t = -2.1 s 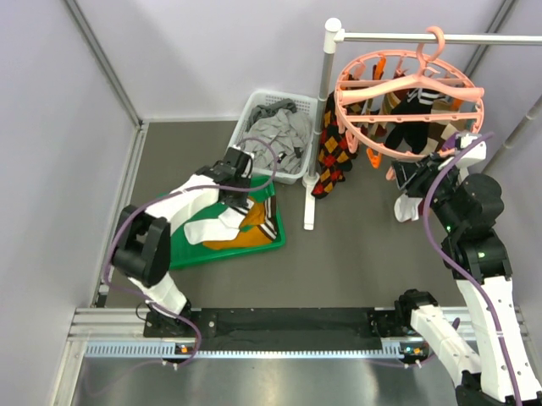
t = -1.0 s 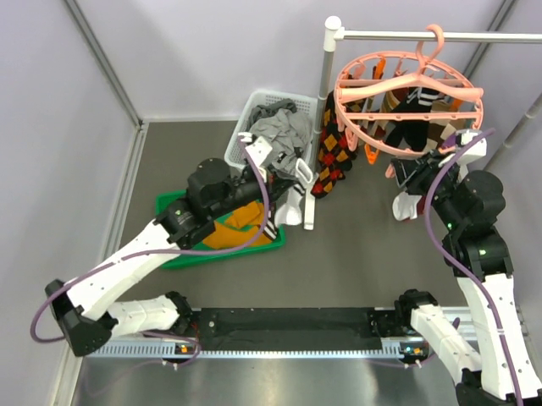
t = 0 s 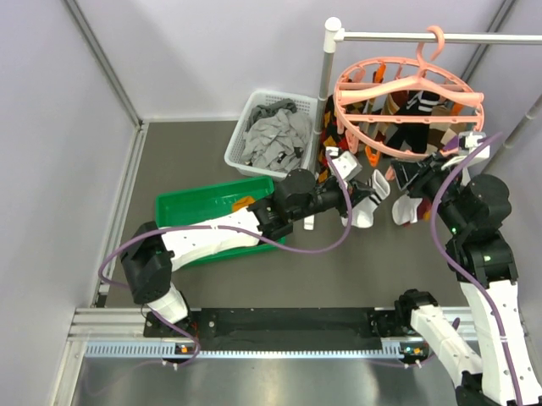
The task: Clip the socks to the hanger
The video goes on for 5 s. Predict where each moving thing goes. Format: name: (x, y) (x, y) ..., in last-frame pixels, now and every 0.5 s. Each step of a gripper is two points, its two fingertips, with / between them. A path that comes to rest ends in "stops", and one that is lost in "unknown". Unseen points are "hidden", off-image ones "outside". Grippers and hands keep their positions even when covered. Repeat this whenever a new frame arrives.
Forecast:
white sock with black stripes: (368, 202) (370, 202) (371, 200) (374, 199) (379, 200) (389, 197) (385, 199) (390, 193) (383, 194) (385, 196) (390, 200)
robot's left gripper: (373, 190)/(373, 190) (376, 188)/(376, 188) (380, 184)/(380, 184) (383, 181)/(383, 181) (384, 182)/(384, 182) (380, 176)/(387, 185) (364, 167)/(380, 188) (369, 164)/(383, 184) (378, 151)/(390, 170) (383, 152)/(391, 164) (383, 157)/(388, 163)
robot's right gripper: (393, 159)/(399, 159) (394, 160)/(400, 160) (394, 160)/(399, 160) (393, 160)/(399, 160) (392, 160)/(401, 161) (391, 160)/(408, 162) (394, 162)/(415, 164) (398, 162)/(422, 164) (400, 162)/(424, 163) (400, 162)/(425, 163) (400, 161)/(424, 159)

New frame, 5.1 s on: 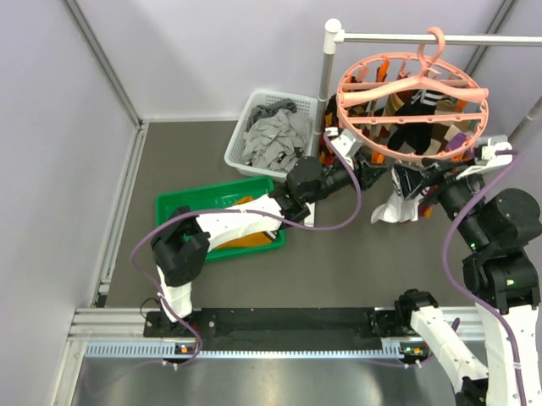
white sock with black stripes: (390, 201) (398, 204) (402, 203) (406, 199) (408, 194) (405, 203) (404, 201) (405, 201) (409, 198) stops
robot's left gripper: (385, 160)/(390, 166) (388, 164)/(395, 171) (391, 165)/(399, 172) (394, 169)/(401, 177) (389, 176)/(403, 191) (386, 172)/(403, 194) (392, 165)/(409, 184) (399, 168)/(402, 170) (395, 167)/(398, 170) stops
robot's right gripper: (396, 161)/(420, 156) (381, 166)/(396, 164) (388, 164)/(397, 164) (393, 158)/(401, 159) (400, 155)/(400, 155) (400, 157)/(400, 157) (400, 157)/(400, 157) (401, 156)/(401, 156) (399, 153)/(417, 156) (387, 156)/(406, 157) (384, 157)/(400, 158)

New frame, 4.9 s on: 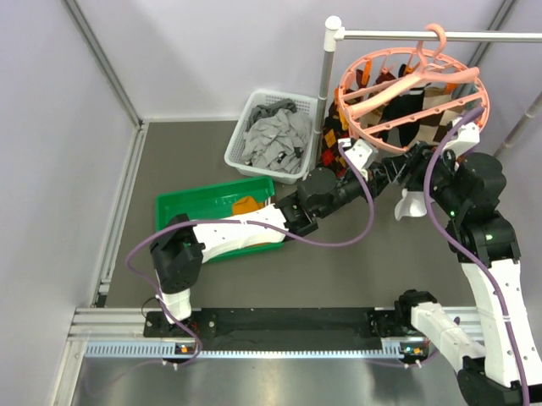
robot's left gripper: (393, 169)/(397, 172) (393, 168)/(397, 172) (382, 171)/(397, 187) (315, 181)/(338, 197) (241, 193)/(264, 202) (249, 209)/(267, 218) (252, 204)/(264, 219) (263, 203)/(269, 215) (271, 212)/(271, 212) (270, 197)/(270, 197) (261, 206)/(269, 219)
robot's right gripper: (384, 157)/(401, 158) (387, 157)/(393, 157) stops

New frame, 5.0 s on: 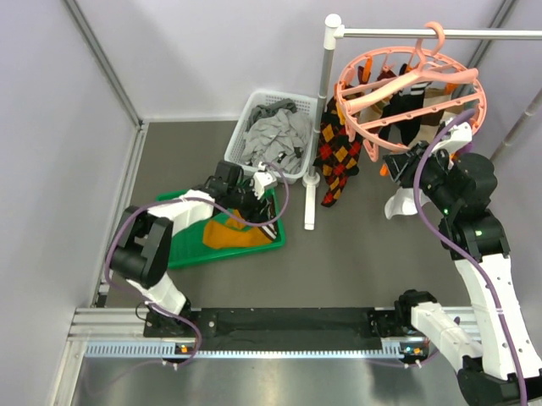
orange sock with striped cuff: (252, 213) (252, 214) (251, 214) (244, 219) (237, 225) (236, 224) (236, 223) (243, 206) (280, 192) (338, 203) (360, 200)
robot's left gripper: (261, 206)/(269, 219) (267, 199)/(273, 210) (262, 206)/(267, 212) (252, 215)/(253, 216) (241, 208)/(252, 216) (248, 210)/(256, 216) (254, 214)/(254, 214) (252, 189)/(252, 189) (283, 170)/(283, 170) (344, 186)/(344, 186) (368, 184)/(368, 184)

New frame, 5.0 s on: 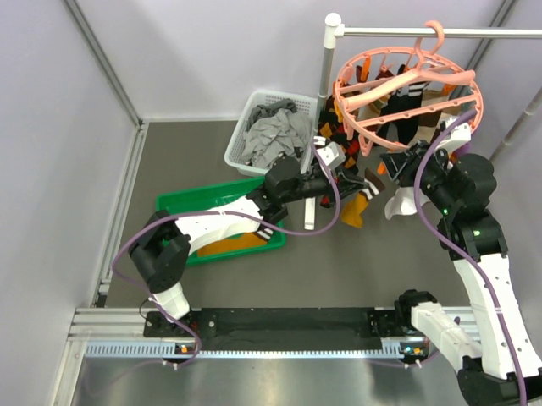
white sock with black stripes: (404, 197) (403, 197) (403, 197) (403, 197) (404, 198) (405, 197) (407, 196) (413, 197) (418, 198) (412, 200) (406, 203)
orange sock with striped cuff: (360, 200) (370, 199) (368, 196) (370, 196) (371, 195) (373, 196) (378, 199) (382, 198) (385, 201) (383, 196) (380, 201)
robot's left gripper: (368, 184)/(368, 184) (374, 179)/(374, 179) (376, 178)/(376, 178) (377, 177)/(377, 177) (377, 174)/(377, 174) (378, 171)/(378, 172) (374, 164)/(380, 179) (359, 152)/(372, 175) (372, 147)/(383, 170) (376, 152)/(382, 165) (380, 159)/(383, 164)
robot's right gripper: (383, 153)/(387, 153) (383, 154)/(387, 154) (382, 155)/(386, 154) (382, 155)/(387, 154) (383, 154)/(387, 154) (380, 155)/(393, 154) (381, 153)/(403, 153) (388, 153)/(414, 154) (390, 155)/(418, 156) (386, 160)/(414, 157) (376, 167)/(400, 157)

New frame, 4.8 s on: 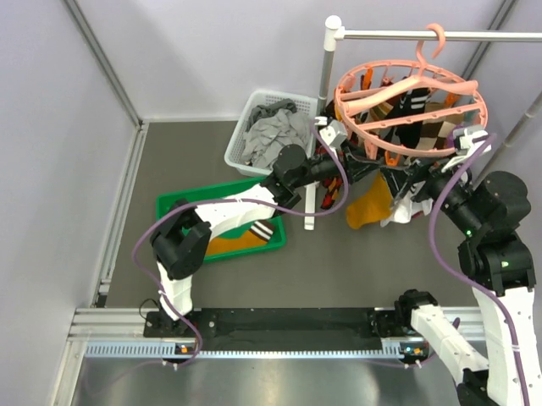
white sock with black stripes: (401, 203) (417, 203) (423, 200) (428, 199) stops
orange sock with striped cuff: (374, 200) (393, 205) (399, 205) stops
robot's left gripper: (380, 157)/(383, 163) (382, 163)/(386, 168) (386, 169)/(390, 174) (391, 171)/(396, 175) (390, 172)/(398, 180) (380, 181)/(394, 205) (386, 163)/(397, 189) (394, 168)/(401, 188) (396, 173)/(398, 178) (392, 172)/(394, 176) (391, 171)/(394, 176)
robot's right gripper: (381, 164)/(408, 157) (370, 169)/(386, 163) (386, 164)/(394, 164) (393, 160)/(403, 161) (397, 160)/(400, 160) (400, 159)/(402, 159) (399, 159)/(401, 159) (396, 159)/(398, 159) (397, 159)/(398, 159) (388, 161)/(405, 160) (383, 162)/(402, 161)

